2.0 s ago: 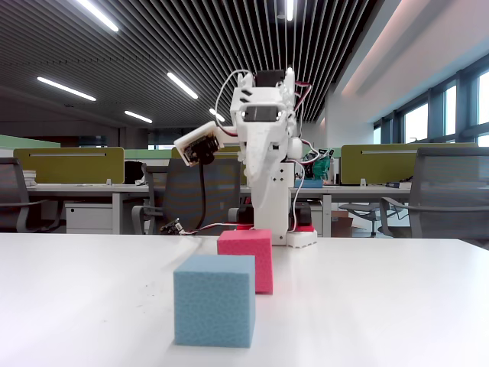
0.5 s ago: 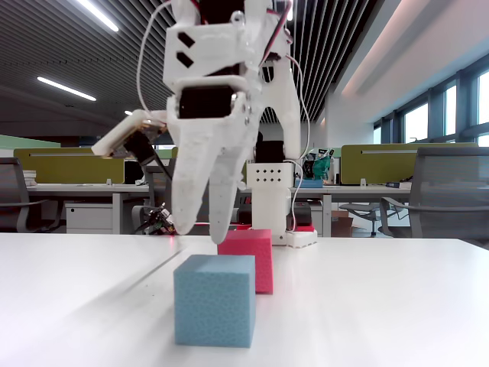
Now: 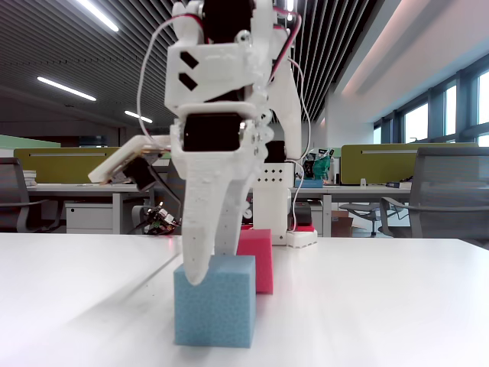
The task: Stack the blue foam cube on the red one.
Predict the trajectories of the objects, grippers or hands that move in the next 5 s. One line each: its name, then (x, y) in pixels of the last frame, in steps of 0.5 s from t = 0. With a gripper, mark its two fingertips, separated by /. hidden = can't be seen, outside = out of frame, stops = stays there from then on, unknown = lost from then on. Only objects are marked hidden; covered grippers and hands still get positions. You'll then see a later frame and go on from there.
blue foam cube: (215, 300) (216, 300) (216, 252) (238, 194) (256, 161) (255, 195) (245, 208) stops
white robot gripper: (195, 283)/(223, 281) (203, 300)/(226, 291) (204, 244)/(226, 244) (230, 184)/(242, 191) (251, 151)/(256, 162) (251, 187)/(256, 194) (238, 200)/(247, 205) (225, 186)/(241, 196) (228, 110)/(241, 146) (239, 100)/(248, 136) (251, 164)/(253, 181)

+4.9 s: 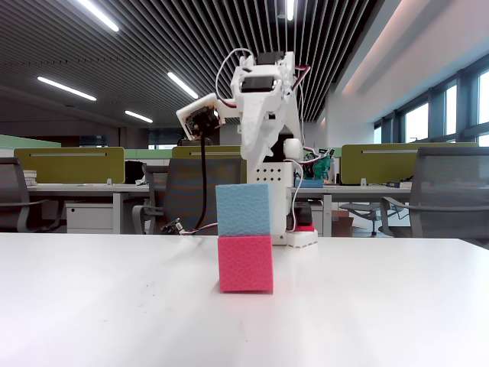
white robot gripper: (249, 155)/(252, 175) (257, 199)/(258, 203) (259, 211)/(260, 214) (260, 216)/(261, 218) (259, 214)/(261, 216) stops

